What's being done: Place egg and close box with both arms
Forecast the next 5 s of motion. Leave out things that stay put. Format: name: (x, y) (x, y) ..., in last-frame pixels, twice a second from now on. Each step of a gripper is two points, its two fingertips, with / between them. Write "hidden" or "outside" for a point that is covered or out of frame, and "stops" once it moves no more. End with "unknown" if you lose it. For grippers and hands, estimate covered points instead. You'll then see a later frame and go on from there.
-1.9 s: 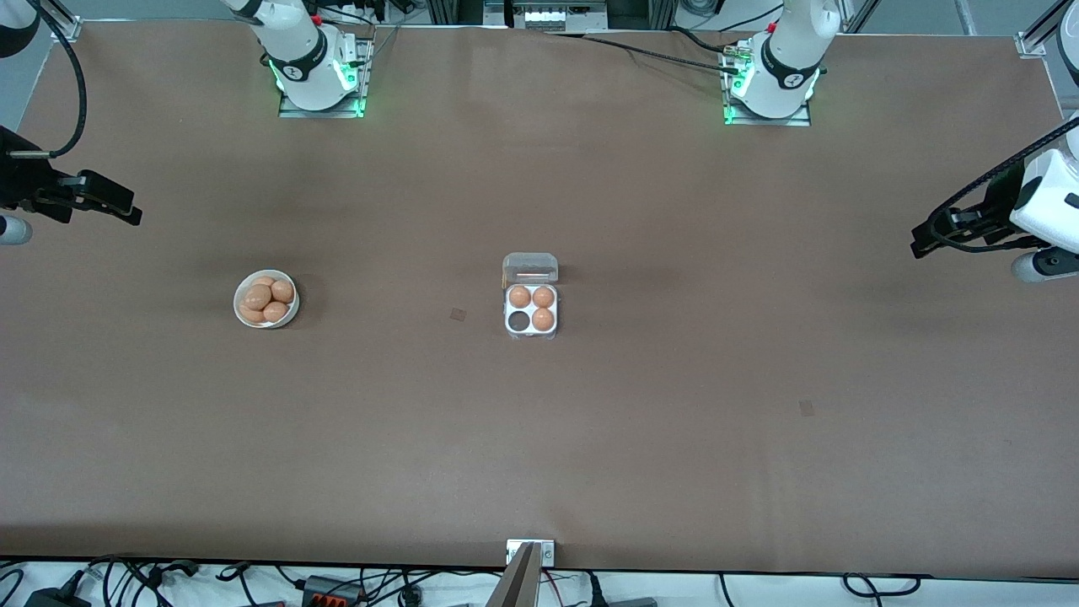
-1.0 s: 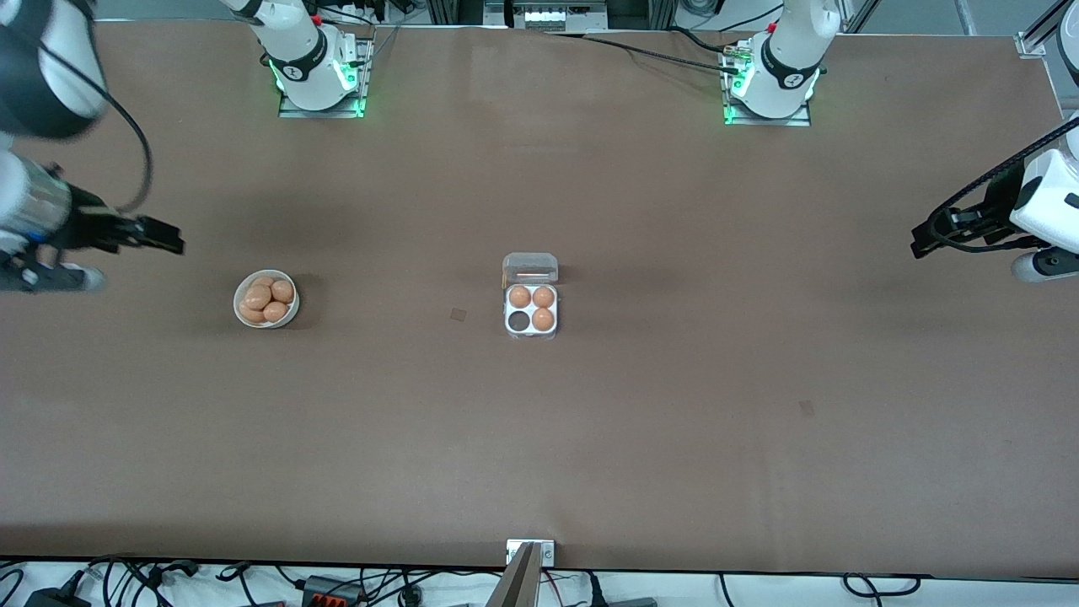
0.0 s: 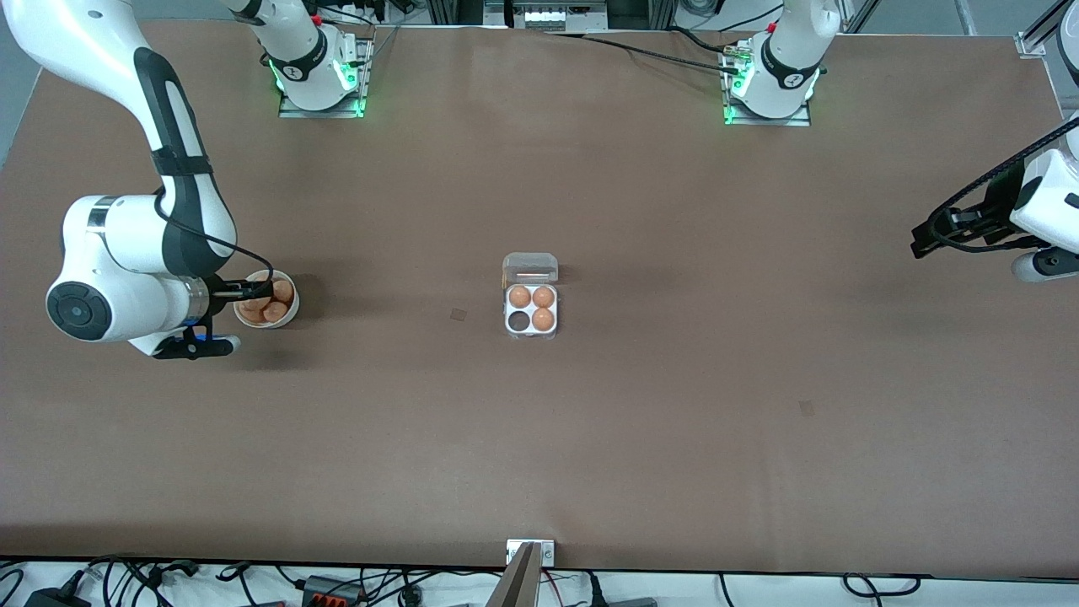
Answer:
brown egg: (256, 297) (256, 297) (256, 297) (256, 297) (256, 297) (258, 295) (258, 294) (255, 293) (252, 307) (324, 312) (401, 315)
robot's right gripper: (217, 289)/(265, 287) (224, 295)/(268, 282) (225, 300)/(266, 278) (227, 300)/(265, 283) (240, 291)/(278, 298) (241, 288)/(272, 307) (244, 290)/(268, 306) (250, 292)/(266, 302) (232, 308)/(250, 316) (322, 320)/(347, 319) (386, 324)/(412, 322)

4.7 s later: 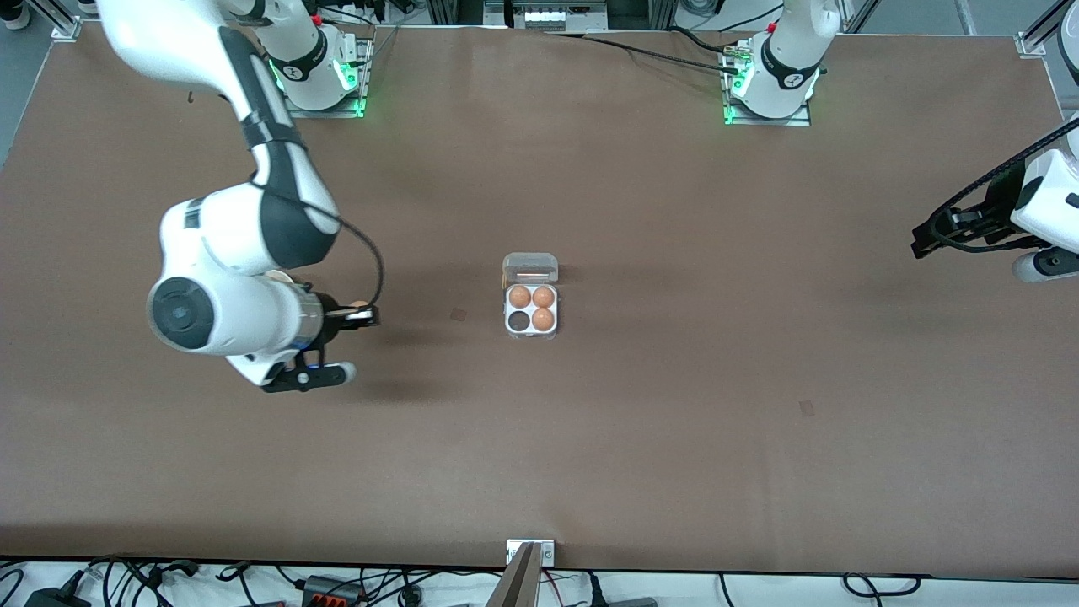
brown egg: (357, 312) (423, 316) (482, 320) (496, 320) (510, 319) (519, 319) stops
robot's right gripper: (346, 322)/(371, 319) (415, 327)/(441, 325) (459, 337)/(484, 338) (486, 343)/(509, 345) (498, 331)/(521, 333) (504, 323)/(526, 324) (501, 322)/(524, 323) (493, 321)/(533, 324) (427, 323)/(479, 329) (276, 319)/(334, 327) (217, 315)/(277, 326)

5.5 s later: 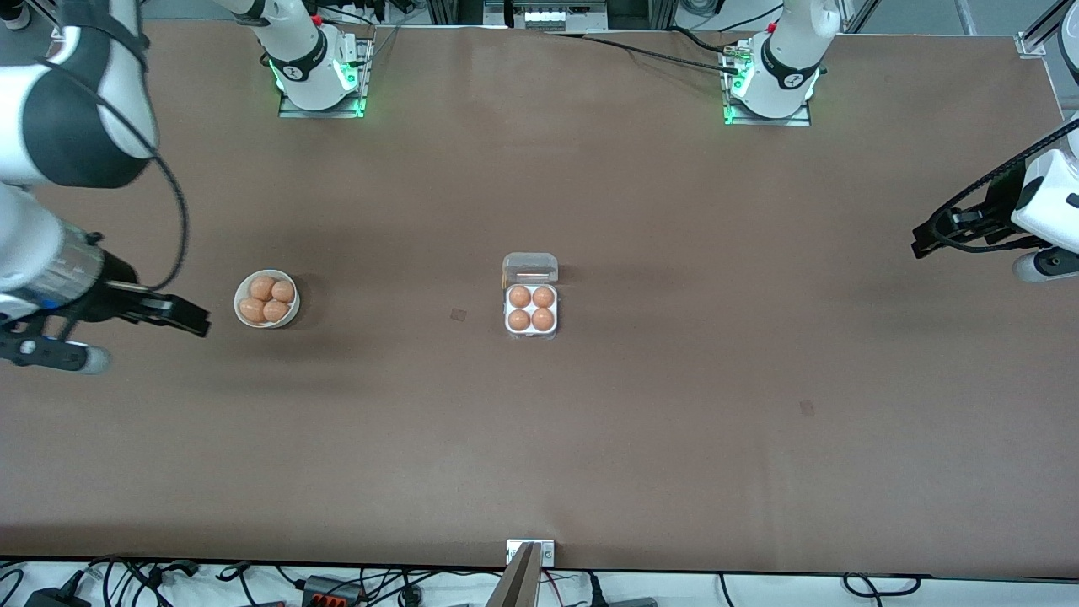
robot's left gripper: (917, 252)/(984, 240) (917, 252)/(984, 240) (909, 248)/(970, 239) (899, 233)/(909, 232) (732, 210)/(732, 210) (574, 230)/(574, 230) (531, 230)/(532, 230) (532, 236)/(533, 236) (534, 251)/(535, 252) (531, 287)/(531, 287) (568, 282)/(568, 282)
robot's right gripper: (143, 317)/(204, 329) (87, 302)/(148, 313) (47, 283)/(115, 289) (54, 258)/(122, 261) (66, 243)/(133, 246) stops

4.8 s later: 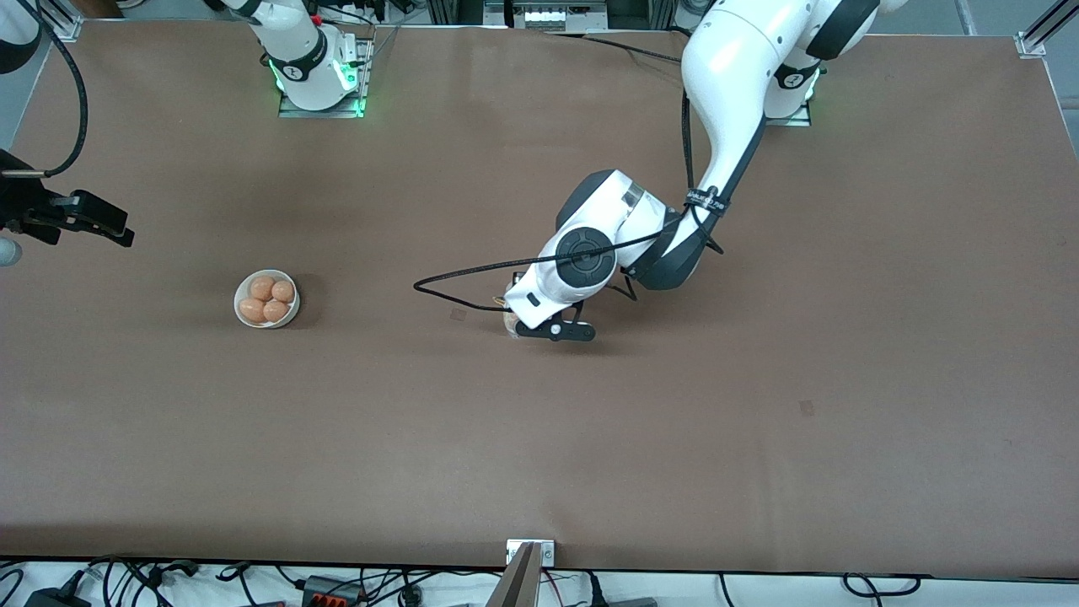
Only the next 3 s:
robot's left gripper: (543, 288)/(543, 288) (626, 266)/(627, 266) (762, 244)/(763, 244) (769, 232)/(774, 233) (825, 238)/(873, 239) (859, 254)/(923, 244) (869, 257)/(933, 248)

